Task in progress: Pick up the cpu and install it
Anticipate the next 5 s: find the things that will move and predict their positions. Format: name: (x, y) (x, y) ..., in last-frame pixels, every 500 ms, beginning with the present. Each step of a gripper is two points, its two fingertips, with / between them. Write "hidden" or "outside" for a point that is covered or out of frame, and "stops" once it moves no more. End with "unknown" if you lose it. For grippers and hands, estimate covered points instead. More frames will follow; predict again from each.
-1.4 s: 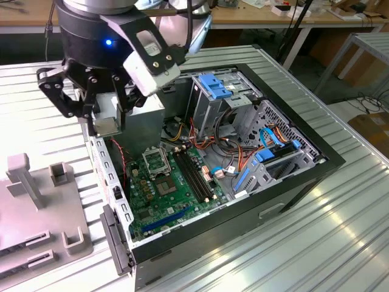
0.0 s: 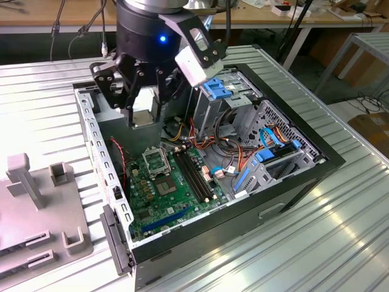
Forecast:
silver square CPU chip: (143, 118) (152, 116) (162, 115) (171, 113) (180, 112) (184, 111) (184, 111) (182, 112) (179, 113) (178, 116) (176, 119)
gripper: (158, 117)/(136, 121) (172, 115)/(151, 119) (182, 113)/(162, 117) (192, 112)/(172, 115) (193, 111)/(174, 115) (193, 111)/(174, 115) (193, 111)/(174, 115) (190, 112)/(170, 116) (187, 114)/(167, 117) (185, 117)/(165, 120) (184, 119)/(164, 122)

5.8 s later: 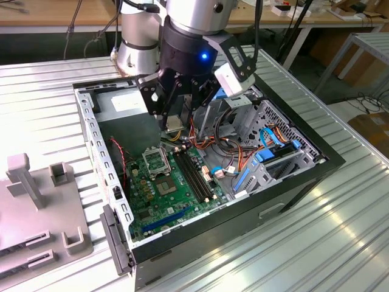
silver square CPU chip: (174, 124) (173, 126) (172, 129) (171, 131) (171, 134) (171, 137) (171, 141) (171, 146) (171, 151) (171, 157) (171, 161)
gripper: (182, 124)/(162, 128) (181, 128)/(161, 132) (180, 132)/(161, 136) (179, 133)/(160, 137) (179, 134)/(160, 138) (178, 136)/(160, 140) (179, 141)/(161, 146) (178, 146)/(161, 151) (178, 149)/(160, 154) (179, 157)/(161, 162) (179, 160)/(161, 165)

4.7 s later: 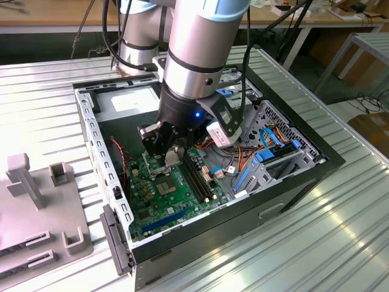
silver square CPU chip: (171, 159) (171, 163) (170, 166) (170, 169) (169, 171) (169, 174) (169, 177) (169, 179) (168, 181) stops
gripper: (179, 158)/(161, 163) (178, 161)/(161, 166) (178, 163)/(161, 168) (178, 166)/(161, 170) (177, 168)/(160, 173) (176, 172)/(160, 177) (177, 176)/(160, 181) (176, 178)/(160, 183) stops

